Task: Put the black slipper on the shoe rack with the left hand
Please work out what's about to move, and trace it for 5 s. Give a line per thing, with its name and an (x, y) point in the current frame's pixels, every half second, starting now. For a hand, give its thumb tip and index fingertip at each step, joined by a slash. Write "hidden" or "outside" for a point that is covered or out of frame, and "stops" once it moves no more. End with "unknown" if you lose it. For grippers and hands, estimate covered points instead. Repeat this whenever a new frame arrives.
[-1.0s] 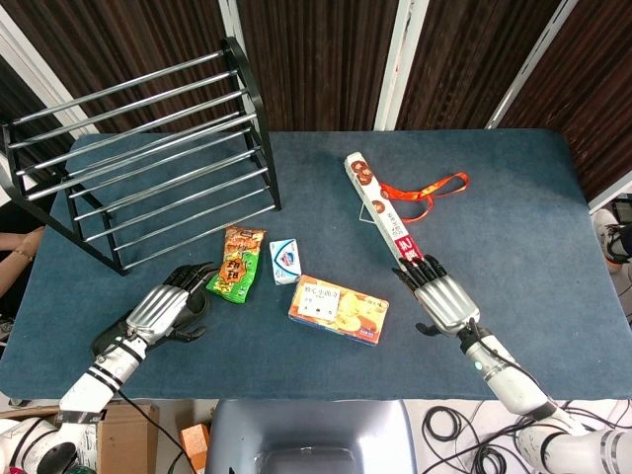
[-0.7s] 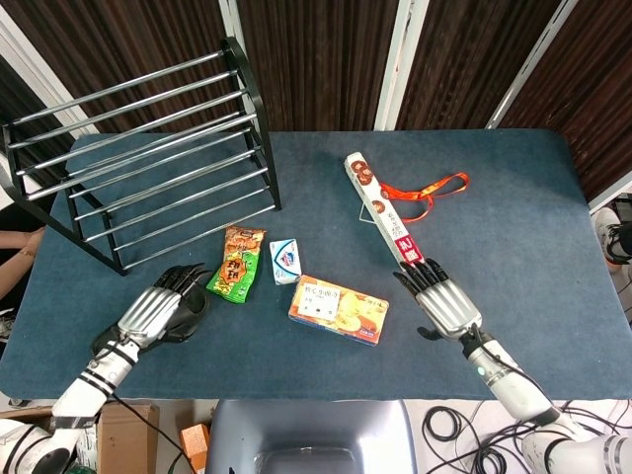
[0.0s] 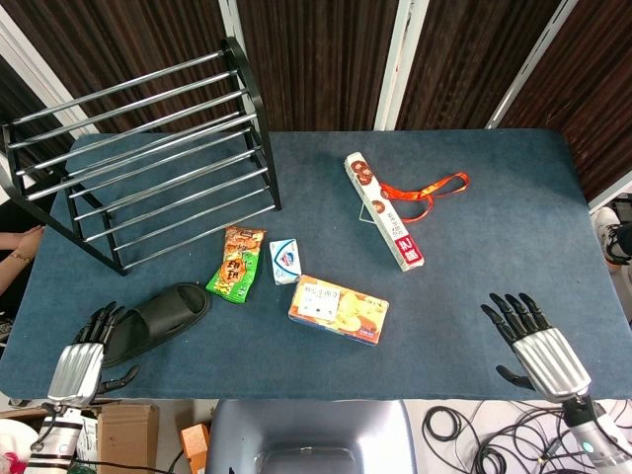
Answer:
black slipper: (152, 324) (152, 324) (152, 324) (155, 326) (165, 332) (196, 314) (207, 262) (176, 231) (163, 215) (164, 205) (164, 200)
left robot hand: (137, 367)/(124, 307) (151, 356)/(129, 303) (143, 355)/(122, 304) (139, 360)/(124, 307) (144, 360)/(136, 316) (175, 349)/(164, 303) (196, 301)/(176, 264) (173, 269)/(144, 241) (164, 253)/(130, 229) (167, 244)/(132, 219) (168, 235)/(133, 213)
right robot hand: (497, 367)/(482, 306) (501, 386)/(483, 323) (502, 389)/(484, 325) (503, 392)/(484, 328) (504, 397)/(485, 332) (501, 401)/(479, 338) (504, 401)/(482, 338) (505, 402)/(483, 338) (506, 403)/(484, 338) stops

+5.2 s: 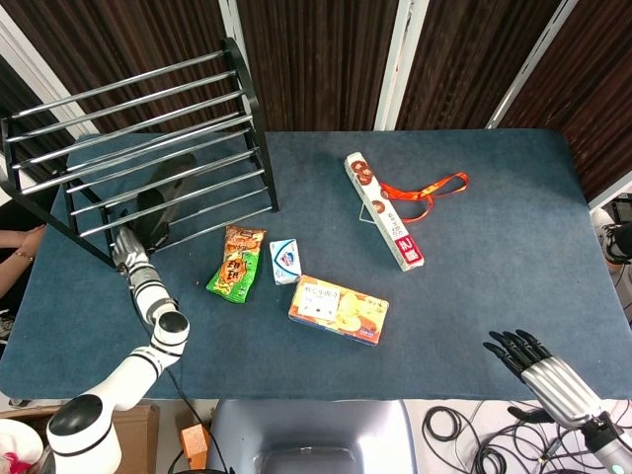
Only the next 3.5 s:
black slipper: (164, 200) (173, 205) (181, 205) (185, 209) (185, 209) (185, 209) (184, 207) (182, 203)
left robot hand: (168, 233)/(132, 212) (176, 236)/(145, 208) (194, 243)/(164, 210) (198, 252)/(170, 210) (215, 270)/(193, 226) (229, 285)/(211, 241) (229, 276)/(211, 233) (231, 271)/(211, 229)

